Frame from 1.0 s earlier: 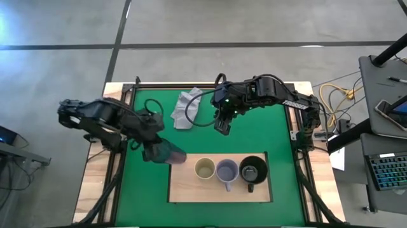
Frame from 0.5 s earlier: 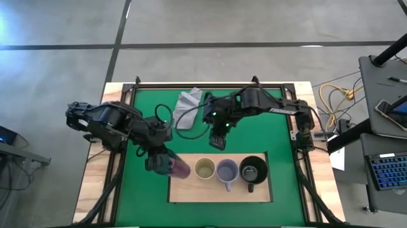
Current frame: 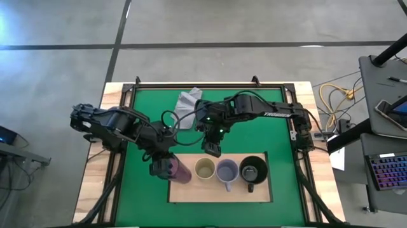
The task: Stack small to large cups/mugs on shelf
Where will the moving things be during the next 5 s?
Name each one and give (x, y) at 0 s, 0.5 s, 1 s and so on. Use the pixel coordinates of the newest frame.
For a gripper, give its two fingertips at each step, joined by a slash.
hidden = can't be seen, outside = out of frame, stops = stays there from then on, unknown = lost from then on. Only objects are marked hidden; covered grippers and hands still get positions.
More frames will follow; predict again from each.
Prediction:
robot's left gripper: (171, 156)/(171, 156) (174, 158)/(174, 158) (175, 157)/(175, 159) (177, 160)/(177, 162) (178, 160)/(178, 163) (179, 159)/(180, 161) (180, 156)/(180, 158) (154, 108)/(154, 111) (151, 141)/(149, 143) (119, 113)/(117, 116) (138, 117)/(137, 118)
robot's right gripper: (202, 149)/(202, 146) (202, 151)/(202, 148) (203, 151)/(203, 148) (203, 150)/(203, 147) (203, 150)/(203, 147) (203, 150)/(203, 147) (203, 150)/(203, 147) (214, 106)/(215, 104) (230, 150)/(229, 146) (266, 112)/(265, 110) (269, 121)/(268, 118)

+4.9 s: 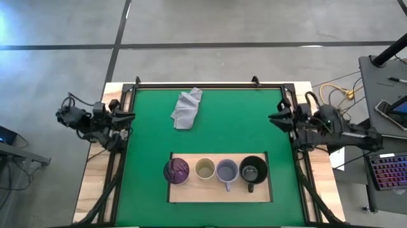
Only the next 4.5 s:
robot's left gripper: (136, 116)/(136, 117) (148, 125)/(148, 126) (155, 131)/(155, 132) (157, 130)/(158, 132) (161, 133)/(161, 135) stops
robot's right gripper: (268, 121)/(267, 118) (269, 123)/(268, 120) (268, 121)/(268, 118) (259, 126)/(259, 124) (257, 129)/(257, 127) stops

